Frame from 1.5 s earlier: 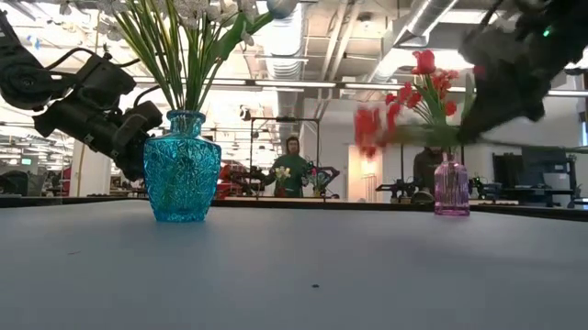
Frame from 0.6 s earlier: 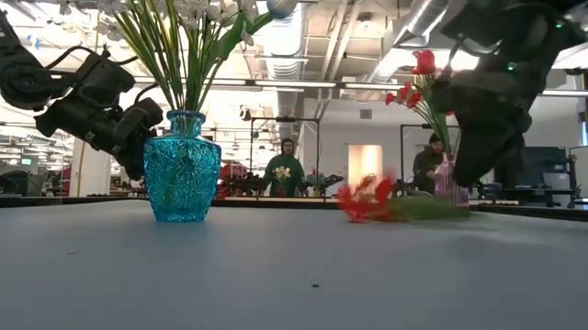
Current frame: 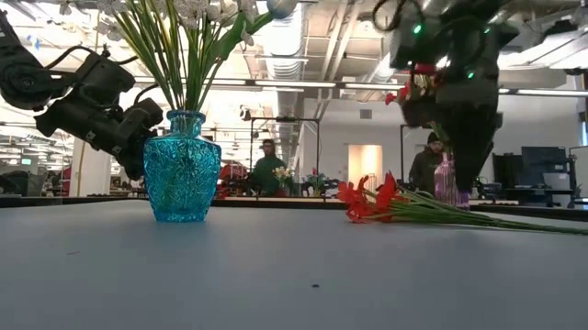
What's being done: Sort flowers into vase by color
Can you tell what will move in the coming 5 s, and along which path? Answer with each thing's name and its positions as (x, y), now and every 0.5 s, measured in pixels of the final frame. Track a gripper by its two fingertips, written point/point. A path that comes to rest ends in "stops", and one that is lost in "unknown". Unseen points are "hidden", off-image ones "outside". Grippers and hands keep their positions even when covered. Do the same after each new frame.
bunch of small red flowers: (423, 208) (415, 180) (408, 152) (439, 71) (468, 39) (466, 38) (456, 41) (452, 32) (465, 51) (458, 68) (451, 86)
robot's right gripper: (462, 185)/(465, 190) (473, 227)/(474, 227) (459, 202)/(459, 203) (451, 73)/(452, 74) (464, 41)/(465, 41) (480, 71)/(482, 72) (443, 72)/(445, 72) (446, 48)/(447, 49) (457, 78)/(458, 78) (448, 89)/(449, 90) (444, 105)/(446, 105)

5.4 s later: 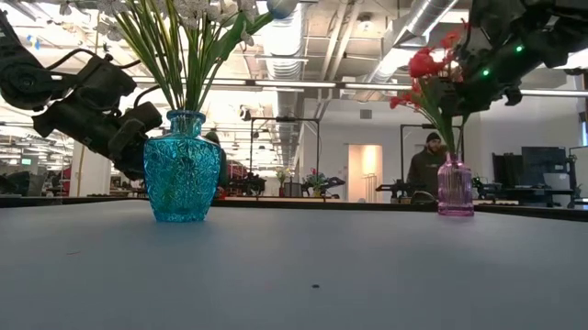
bunch of small red flowers: (447, 97) (444, 104) (451, 110) (454, 110) stops
robot's left gripper: (180, 179)/(181, 177) (180, 179)/(181, 176) (180, 179)/(181, 176) (180, 179)/(180, 176) (188, 167)/(188, 163) (179, 135)/(179, 128) (166, 117)/(168, 111) (166, 117)/(168, 110) (167, 117)/(168, 110) (166, 122)/(167, 115) (162, 136)/(165, 129)
robot's right gripper: (442, 118)/(444, 118) (438, 122)/(449, 121) (449, 124)/(461, 125) (457, 101)/(461, 115) (442, 31)/(429, 58) (418, 78)/(408, 91) (411, 109)/(408, 112) (422, 128)/(422, 129) (431, 141)/(431, 141) (439, 153)/(439, 154) (433, 143)/(433, 144)

